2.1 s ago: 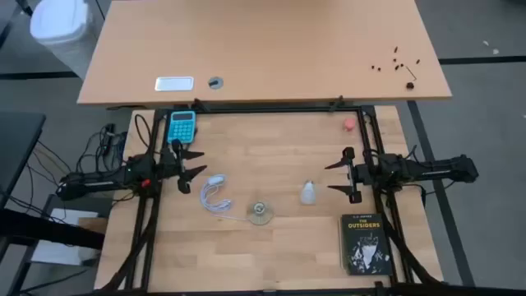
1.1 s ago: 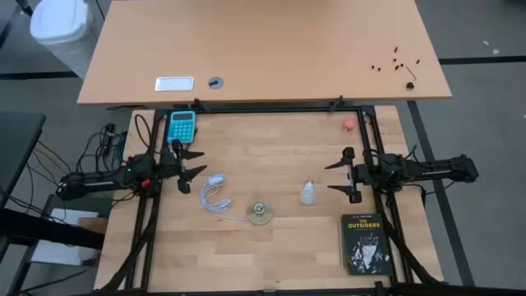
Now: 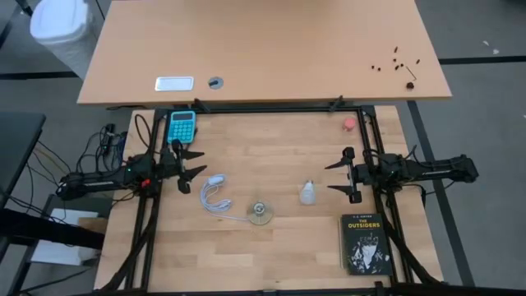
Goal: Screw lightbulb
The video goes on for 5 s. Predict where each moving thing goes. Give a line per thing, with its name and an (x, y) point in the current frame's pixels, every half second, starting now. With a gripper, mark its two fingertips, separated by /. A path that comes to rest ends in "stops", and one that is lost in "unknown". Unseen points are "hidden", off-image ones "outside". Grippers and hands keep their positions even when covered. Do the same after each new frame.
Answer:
robot's left gripper: (205, 155)/(207, 167) (205, 155)/(207, 167) (205, 155)/(207, 167) (205, 155)/(207, 167) (205, 155)/(207, 167) (200, 146)/(204, 157) (196, 141)/(198, 152) (198, 144)/(199, 155) (216, 149)/(218, 161) (230, 166)/(228, 180) (233, 169)/(234, 183)
robot's right gripper: (327, 186)/(325, 168) (327, 186)/(325, 168) (327, 186)/(325, 168) (327, 186)/(325, 168) (327, 186)/(325, 168) (329, 180)/(327, 162) (335, 160)/(336, 144) (332, 157)/(334, 143) (322, 166)/(322, 151) (306, 170)/(311, 155) (306, 176)/(318, 166)

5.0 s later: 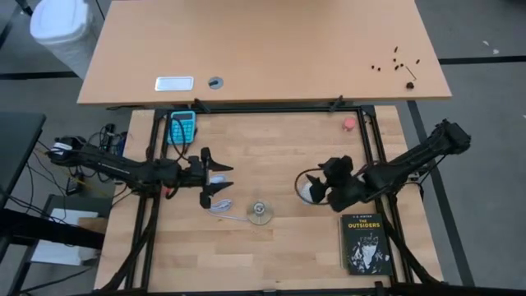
white light bulb: (307, 193) (307, 193) (307, 193) (307, 190) (310, 183) (312, 182) (313, 178) (312, 178) (306, 178) stops
robot's right gripper: (306, 176)/(318, 166) (305, 195)/(317, 187) (303, 201)/(316, 194) (303, 201)/(316, 193) (310, 197)/(324, 189) (308, 192)/(322, 186) (309, 187)/(322, 180) (312, 188)/(325, 181) (298, 195)/(312, 189) (293, 191)/(308, 185) (308, 190)/(324, 185)

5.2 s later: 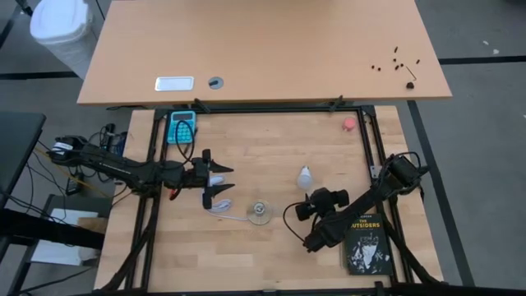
white light bulb: (305, 178) (310, 178) (311, 178) (306, 178) (307, 176) (309, 175) (308, 176) (300, 186) (280, 194) (270, 202) (270, 204)
robot's left gripper: (234, 171)/(235, 185) (234, 170)/(235, 184) (234, 171)/(235, 184) (234, 171)/(235, 185) (234, 171)/(235, 185) (234, 171)/(235, 185) (234, 171)/(235, 185) (230, 191)/(228, 204) (239, 206)/(236, 219) (252, 209)/(251, 222) (265, 209)/(265, 222)
robot's right gripper: (306, 194)/(322, 189) (302, 193)/(320, 186) (298, 183)/(318, 175) (295, 180)/(313, 173) (299, 179)/(316, 172) (300, 176)/(314, 169) (300, 178)/(311, 171) (292, 193)/(300, 181) (276, 202)/(279, 187) (266, 212)/(266, 196) (272, 215)/(272, 199)

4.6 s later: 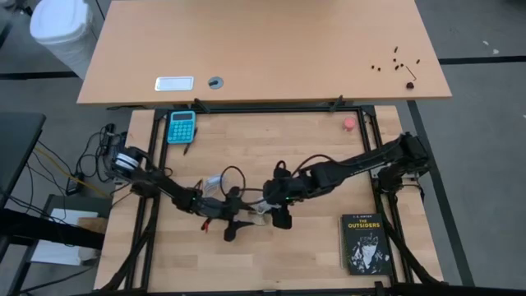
white light bulb: (268, 204) (271, 204) (273, 205) (276, 201) (279, 195) (280, 193) (282, 193) stops
round lamp socket with white cord: (260, 212) (260, 212) (262, 212) (266, 208) (271, 204) (274, 204) (275, 204) (279, 206) stops
robot's left gripper: (255, 211)/(254, 224) (267, 207)/(268, 220) (272, 206)/(274, 219) (274, 198)/(276, 208) (279, 194)/(281, 204) (282, 194)/(283, 204) (285, 195)/(286, 205) (288, 196)/(289, 207) stops
robot's right gripper: (266, 213)/(266, 197) (274, 215)/(274, 199) (278, 216)/(278, 200) (277, 215)/(278, 200) (280, 206)/(284, 192) (282, 205)/(287, 192) (282, 206)/(287, 193) (286, 205)/(292, 193) (284, 207)/(288, 193) stops

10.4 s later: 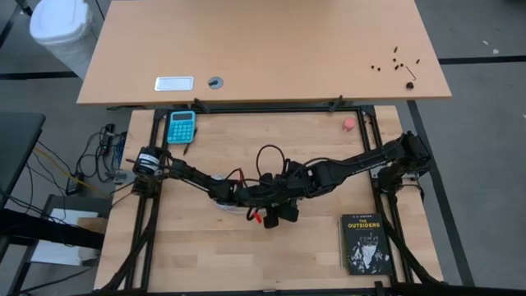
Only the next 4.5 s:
robot's right gripper: (279, 203)/(282, 187) (279, 204)/(282, 187) (278, 202)/(281, 184) (277, 200)/(280, 182) (294, 187)/(299, 169) (302, 203)/(309, 187) (294, 205)/(302, 191) (288, 211)/(294, 196) (284, 217)/(289, 202) (287, 217)/(293, 202)

